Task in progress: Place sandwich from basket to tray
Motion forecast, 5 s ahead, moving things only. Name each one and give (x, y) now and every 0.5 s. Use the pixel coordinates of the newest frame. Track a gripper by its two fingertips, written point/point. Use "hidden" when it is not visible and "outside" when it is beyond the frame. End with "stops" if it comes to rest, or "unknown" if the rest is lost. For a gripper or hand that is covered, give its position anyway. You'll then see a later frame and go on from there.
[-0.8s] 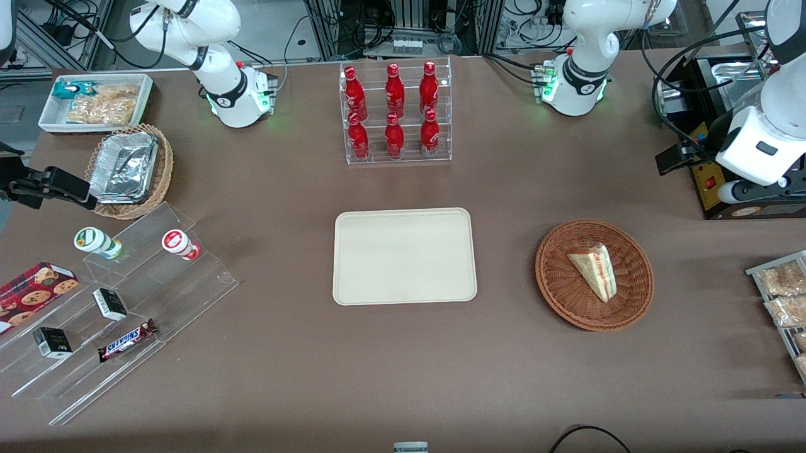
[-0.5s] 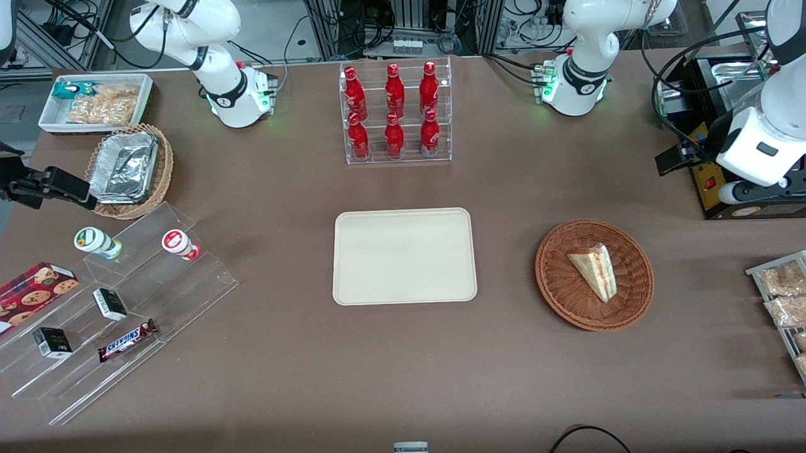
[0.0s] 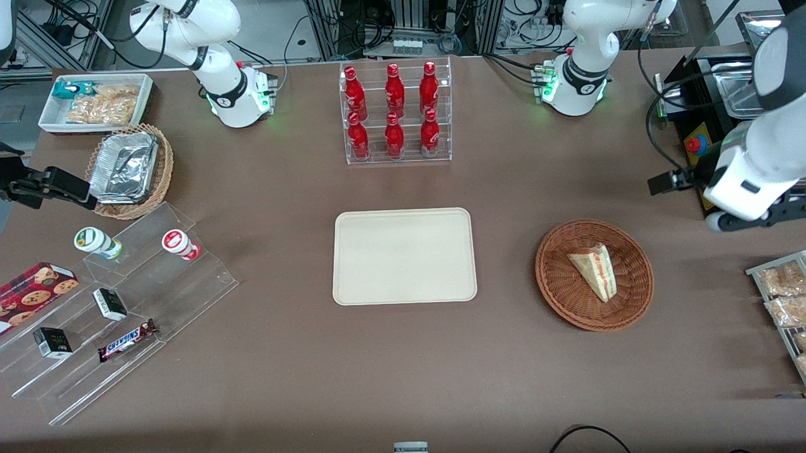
wrapped triangular sandwich: (596, 271) (596, 271) (596, 271) (596, 271) (583, 271) (555, 272) (528, 273) (478, 268) (416, 260) (407, 263) (408, 264)
gripper: (652, 192)/(700, 182) (612, 244)/(651, 234) (591, 259)/(622, 242) (584, 266)/(609, 245) (579, 265)/(597, 249) (588, 265)/(593, 260) (552, 261)/(558, 259) (458, 239)/(464, 238) (412, 239)/(418, 238) (406, 245)/(412, 244) (394, 248)/(423, 244)

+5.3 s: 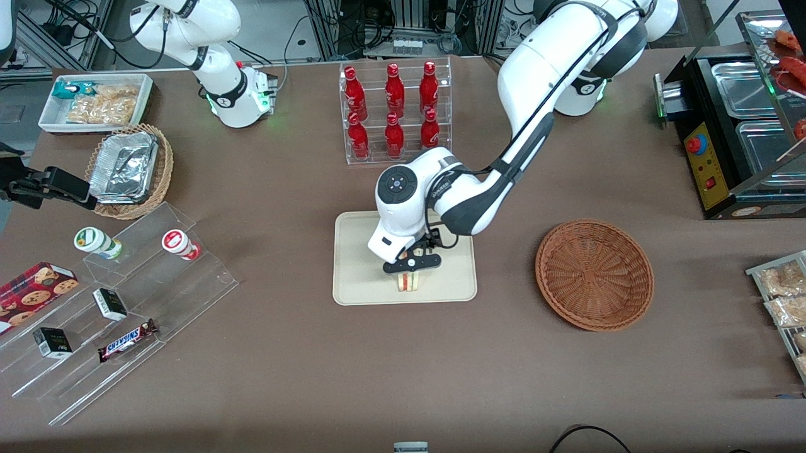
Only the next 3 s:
gripper: (395, 256)/(429, 251) (448, 275)/(486, 262) (549, 263)/(591, 247) (642, 214)/(692, 202) (662, 159)/(717, 148) (676, 150)/(728, 140) (684, 153)/(738, 141)

